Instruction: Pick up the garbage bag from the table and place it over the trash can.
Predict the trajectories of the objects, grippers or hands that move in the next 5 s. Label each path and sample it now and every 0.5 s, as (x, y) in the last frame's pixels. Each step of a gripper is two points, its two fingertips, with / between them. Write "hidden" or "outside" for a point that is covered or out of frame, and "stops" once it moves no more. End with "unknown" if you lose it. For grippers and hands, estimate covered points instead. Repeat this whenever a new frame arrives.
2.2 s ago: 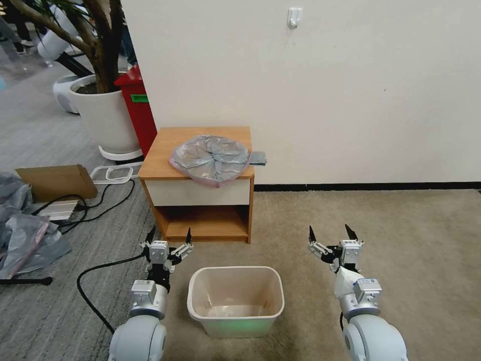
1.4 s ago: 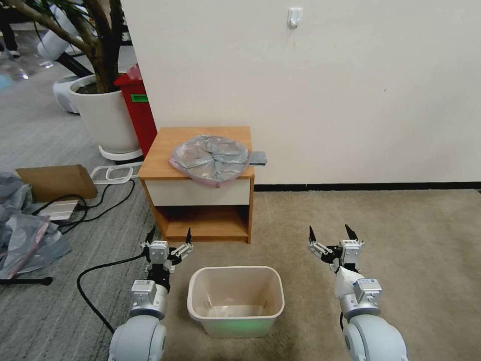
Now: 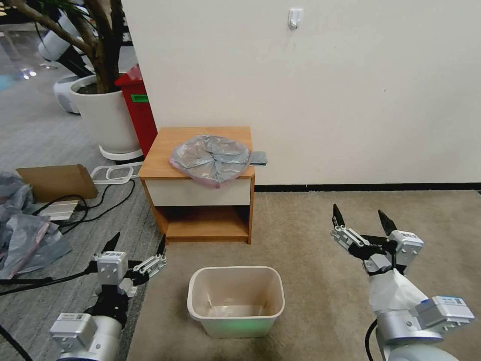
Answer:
gray plastic garbage bag: (213, 160) (213, 160) (213, 160) (213, 160) (213, 160) (213, 160) (209, 185) (204, 216) (205, 257) (208, 300) (207, 308)
robot's left gripper: (121, 233)/(166, 235) (107, 256)/(153, 255) (97, 252)/(145, 251) (95, 255)/(143, 253) (94, 255)/(142, 252) (92, 257)/(140, 253) (91, 256)/(140, 252) (97, 255)/(144, 254) (100, 252)/(147, 251) (104, 251)/(150, 251) (108, 250)/(154, 249)
robot's right gripper: (379, 212)/(335, 206) (333, 222)/(300, 218) (308, 205)/(284, 196) (272, 181)/(268, 161) (265, 174)/(262, 156) (259, 160)/(258, 154) (260, 161)/(260, 161) (258, 190)/(258, 190) (247, 272)/(247, 272) (263, 282)/(263, 282) (291, 289)/(277, 281)

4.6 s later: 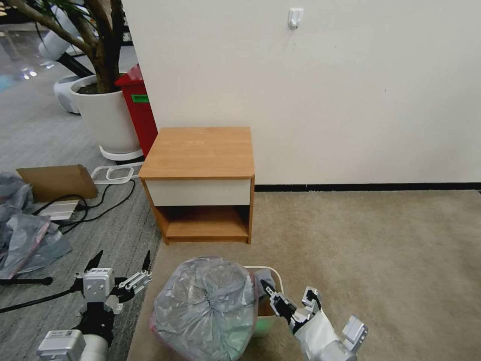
gray plastic garbage bag: (208, 308) (207, 308) (210, 308) (212, 307) (215, 304) (219, 301) (222, 295) (223, 288) (223, 280) (224, 274) (223, 273)
pale green plastic trash can: (236, 301) (236, 301) (236, 301) (236, 301) (236, 301) (237, 301) (239, 298) (240, 287) (241, 275) (242, 266) (241, 265)
robot's left gripper: (104, 252)/(150, 251) (111, 249)/(157, 249) (157, 255)/(196, 259) (177, 287)/(203, 289) (189, 283)/(197, 284) (191, 284)/(199, 285) (201, 285)/(205, 286) (200, 264)/(201, 264) (203, 246)/(204, 246) (205, 247)/(206, 247) (202, 254)/(203, 254)
robot's right gripper: (264, 284)/(262, 283) (297, 288)/(282, 278) (309, 281)/(285, 265) (316, 279)/(292, 261) (317, 280)/(293, 262) (315, 282)/(291, 264) (318, 286)/(293, 268) (287, 272)/(257, 270) (259, 251)/(229, 257) (253, 250)/(239, 251) (255, 243)/(255, 243)

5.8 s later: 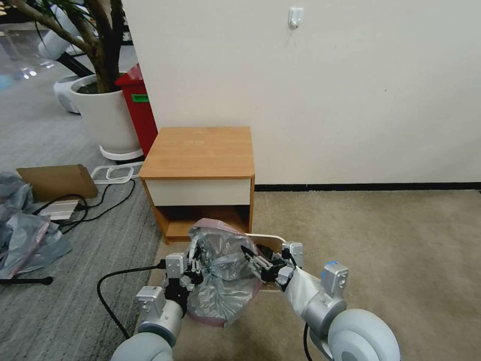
gray plastic garbage bag: (222, 272) (222, 269) (223, 269) (225, 268) (228, 268) (231, 267) (233, 263) (236, 258) (234, 252) (229, 245) (231, 242)
pale green plastic trash can: (239, 262) (238, 260) (240, 260) (241, 260) (242, 261) (242, 261) (240, 260) (238, 259) (233, 254) (228, 247) (231, 244)
robot's left gripper: (199, 246)/(200, 246) (199, 243)/(201, 243) (201, 242)/(203, 242) (203, 245)/(204, 245) (202, 248)/(203, 248) (202, 250)/(204, 250) (204, 250)/(206, 250) (199, 247)/(200, 247) (197, 246)/(198, 246) (190, 241)/(191, 241) (192, 237)/(193, 237)
robot's right gripper: (258, 247)/(243, 248) (267, 246)/(238, 247) (258, 247)/(231, 245) (248, 247)/(236, 246) (243, 244)/(243, 244) (249, 221)/(249, 221) (267, 213)/(267, 213) (272, 218)/(272, 218) (280, 225)/(262, 223) (294, 258)/(264, 247) (273, 289)/(249, 267)

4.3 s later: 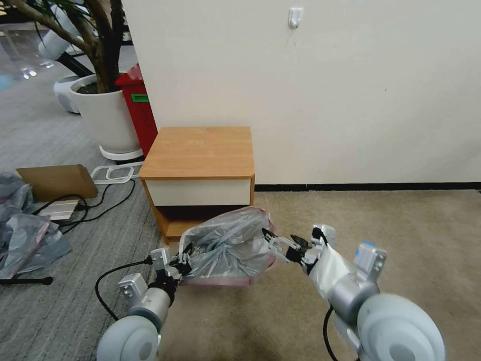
gray plastic garbage bag: (228, 247) (231, 242) (232, 243) (233, 244) (234, 244) (231, 244) (228, 243) (228, 245) (229, 248) (239, 246) (244, 245)
pale green plastic trash can: (227, 249) (230, 244) (231, 244) (233, 245) (233, 245) (229, 243) (225, 242) (225, 244) (226, 249) (236, 247) (242, 247)
robot's left gripper: (193, 245)/(194, 244) (191, 237)/(192, 237) (194, 236)/(195, 236) (194, 236)/(195, 236) (194, 237)/(195, 237) (192, 237)/(193, 237) (189, 237)/(190, 236) (188, 239)/(189, 239) (190, 247)/(191, 246) (201, 246)/(202, 245) (205, 245)/(206, 245)
robot's right gripper: (289, 233)/(262, 228) (286, 285)/(259, 265) (264, 283)/(241, 264) (254, 281)/(244, 273) (250, 280)/(249, 280) (258, 281)/(258, 281) (269, 275)/(268, 275) (273, 282)/(264, 276) (298, 222)/(276, 211) (303, 216)/(275, 208) (299, 222)/(272, 212)

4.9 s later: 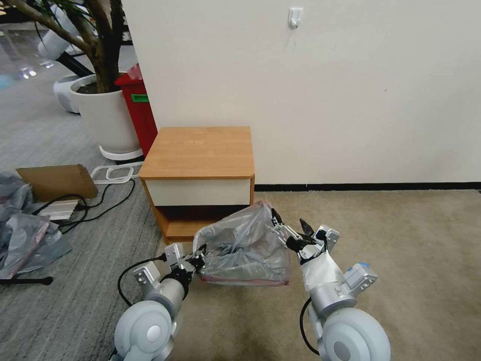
gray plastic garbage bag: (243, 245) (247, 244) (249, 242) (250, 241) (253, 241) (253, 243) (250, 243) (249, 241) (247, 238) (239, 244) (243, 257)
pale green plastic trash can: (241, 247) (245, 246) (248, 246) (250, 247) (253, 251) (253, 250) (250, 247) (249, 245) (247, 240) (238, 246) (243, 257)
robot's left gripper: (205, 245)/(206, 245) (208, 246)/(209, 246) (212, 245)/(212, 245) (214, 246)/(215, 245) (214, 249)/(215, 249) (214, 248)/(215, 248) (213, 246)/(214, 245) (214, 243)/(215, 242) (209, 239)/(210, 238) (201, 242)/(202, 241) (206, 241)/(207, 240)
robot's right gripper: (300, 221)/(273, 211) (294, 222)/(274, 214) (290, 219)/(280, 216) (286, 216)/(286, 216) (295, 213)/(295, 213) (298, 220)/(298, 220) (294, 226)/(294, 226) (297, 238)/(297, 238) (305, 236)/(294, 231) (327, 221)/(305, 210) (252, 204)/(233, 222)

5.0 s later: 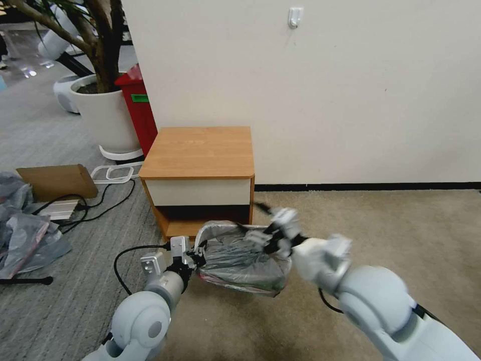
gray plastic garbage bag: (243, 257) (245, 256) (249, 253) (255, 252) (262, 254) (268, 258) (273, 260) (270, 259) (265, 270) (260, 284) (255, 299)
pale green plastic trash can: (243, 257) (245, 256) (249, 253) (255, 252) (262, 255) (268, 258) (273, 261) (270, 259) (264, 271) (258, 286) (253, 302)
robot's left gripper: (206, 241)/(207, 240) (206, 235)/(208, 235) (211, 231)/(213, 231) (216, 232)/(218, 232) (220, 233)/(222, 233) (225, 234)/(226, 234) (228, 235)/(230, 235) (225, 237)/(226, 237) (219, 251)/(221, 251) (212, 267)/(214, 267) (211, 284)/(212, 284)
robot's right gripper: (252, 204)/(233, 222) (224, 237)/(221, 241) (228, 243)/(228, 243) (238, 245)/(238, 245) (244, 248)/(244, 248) (248, 250)/(248, 250) (248, 251)/(248, 252) (247, 253)/(247, 253) (245, 249)/(245, 249) (296, 216)/(288, 218) (342, 231)/(310, 232)

